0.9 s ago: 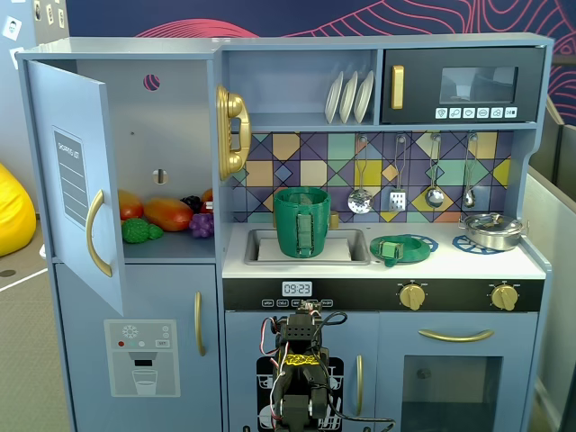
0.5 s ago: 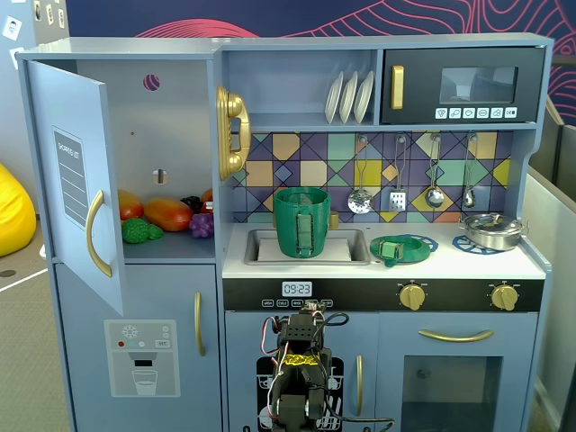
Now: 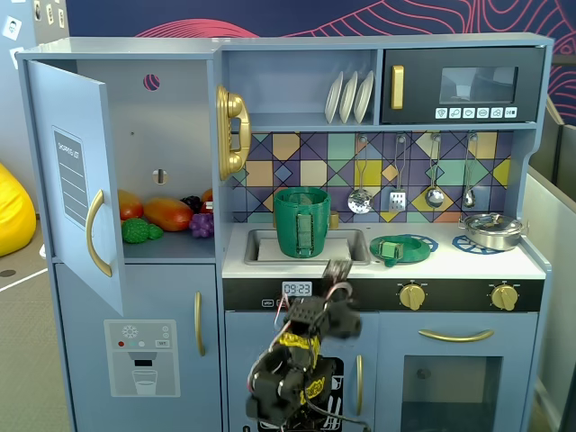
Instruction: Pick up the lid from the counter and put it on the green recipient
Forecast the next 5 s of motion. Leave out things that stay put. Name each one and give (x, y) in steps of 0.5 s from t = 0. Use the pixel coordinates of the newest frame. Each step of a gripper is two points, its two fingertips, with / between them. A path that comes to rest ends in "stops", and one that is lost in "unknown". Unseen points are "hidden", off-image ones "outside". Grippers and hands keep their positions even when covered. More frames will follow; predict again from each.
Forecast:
green lid: (400, 249) (400, 249) (400, 249) (400, 249) (400, 249) (398, 249) (380, 233) (349, 207) (319, 181) (301, 175) (301, 190)
black robot gripper: (348, 306)/(356, 307) (373, 257)/(399, 253) (379, 253)/(406, 251) (385, 249)/(414, 249) (386, 247)/(415, 248) (385, 247)/(405, 247) (368, 232)/(383, 232) (340, 207)/(356, 207) (312, 183)/(329, 183) (296, 178)/(313, 178) (296, 191)/(314, 191)

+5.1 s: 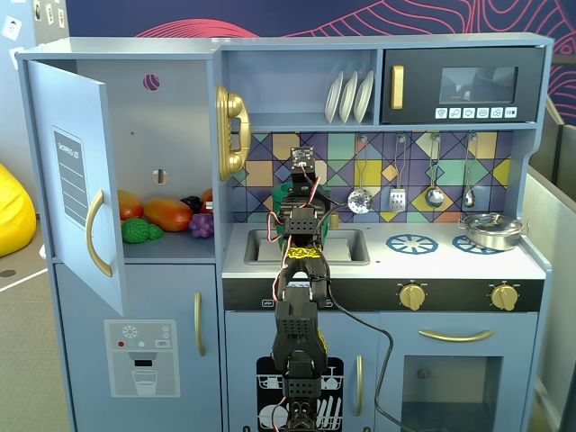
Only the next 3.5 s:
black robot gripper: (297, 193)/(314, 193) (298, 193)/(315, 193) (296, 193)/(326, 193) (298, 205)/(334, 205) (303, 249)/(330, 249) (310, 300)/(322, 300) (312, 321)/(317, 321) (311, 321)/(316, 321)

